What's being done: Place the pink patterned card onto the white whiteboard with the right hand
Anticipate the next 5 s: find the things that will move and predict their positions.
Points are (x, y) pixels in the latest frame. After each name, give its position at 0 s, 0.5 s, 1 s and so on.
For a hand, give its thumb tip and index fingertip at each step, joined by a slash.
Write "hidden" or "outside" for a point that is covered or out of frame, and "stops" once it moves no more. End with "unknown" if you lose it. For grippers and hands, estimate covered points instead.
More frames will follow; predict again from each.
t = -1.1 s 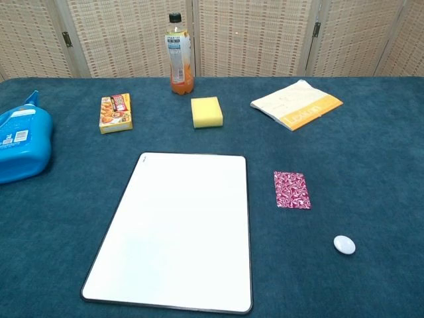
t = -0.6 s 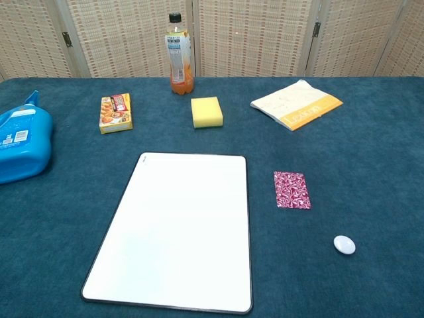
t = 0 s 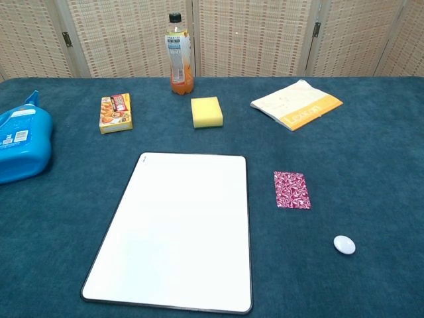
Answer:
pink patterned card: (291, 190) (291, 190) (291, 190) (291, 190) (291, 190) (291, 190) (291, 190) (292, 190) (292, 189) (287, 183) (248, 177)
five-fingered robot hand: outside (362, 172)/(349, 136) (350, 178)/(326, 149) (329, 187)/(291, 170) (313, 191)/(276, 179) (306, 197)/(267, 184) (309, 197)/(272, 185) (310, 197)/(275, 185) (309, 194)/(275, 184) (305, 188)/(270, 177) (267, 183)/(230, 170)

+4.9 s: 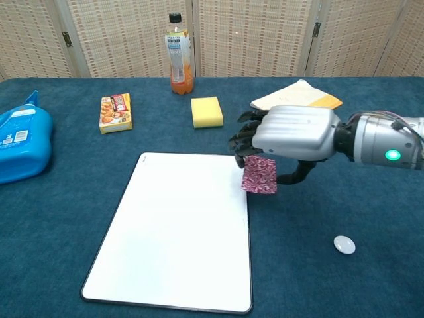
pink patterned card: (260, 174) (217, 184) (211, 197) stops
round white magnet: (344, 244) (344, 244) (344, 244) (344, 244) (344, 244) (344, 244) (344, 244) (344, 244) (344, 244) (317, 222) (260, 197)
five-fingered robot hand: (278, 180)/(242, 166) (237, 191)/(198, 179) (259, 185)/(205, 158) (354, 212)/(316, 195) (381, 246)/(346, 230) (368, 252)/(328, 235) (364, 253)/(324, 237) (359, 252)/(329, 240) (355, 251)/(331, 240) (328, 230)/(306, 219) (270, 204)/(250, 193)

